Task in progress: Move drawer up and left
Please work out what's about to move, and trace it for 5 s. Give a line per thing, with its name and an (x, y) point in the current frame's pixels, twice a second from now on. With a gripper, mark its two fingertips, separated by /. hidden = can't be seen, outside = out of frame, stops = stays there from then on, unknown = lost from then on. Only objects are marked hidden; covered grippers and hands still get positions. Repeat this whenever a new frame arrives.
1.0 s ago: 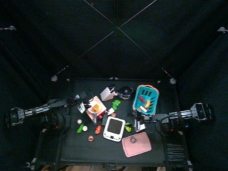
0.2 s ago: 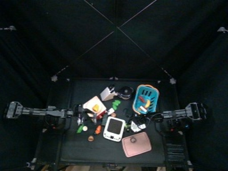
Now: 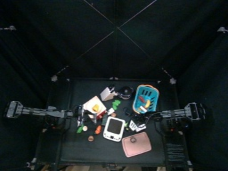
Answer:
pink and red toy drawer box: (95, 109) (95, 109) (95, 109) (95, 109) (95, 109) (95, 109) (95, 109) (95, 108) (94, 106) (93, 103) (92, 102)
small toy pan with gray handle: (95, 110) (95, 110) (95, 110) (95, 110) (95, 110) (95, 110) (95, 110) (95, 109) (94, 107) (93, 104) (92, 102)
yellow toy food piece: (95, 108) (95, 108) (95, 108) (95, 108) (95, 108) (95, 108) (95, 108) (95, 108) (95, 106) (94, 103) (93, 101)
robot's left gripper: (94, 114)/(94, 122) (94, 115)/(93, 122) (93, 115)/(93, 122) (93, 115)/(93, 123) (93, 116)/(92, 124) (93, 117)/(92, 124) (90, 119)/(89, 125) (89, 115)/(89, 118) (88, 110)/(89, 113) (87, 107)/(88, 110) (85, 104)/(86, 106)
robot's right gripper: (124, 130)/(127, 125) (125, 126)/(130, 122) (126, 128)/(131, 124) (121, 127)/(126, 122) (114, 126)/(119, 121) (109, 121)/(114, 116) (108, 115)/(112, 110) (107, 107)/(110, 105) (104, 107)/(107, 104) (101, 105)/(104, 103) (100, 105)/(103, 102)

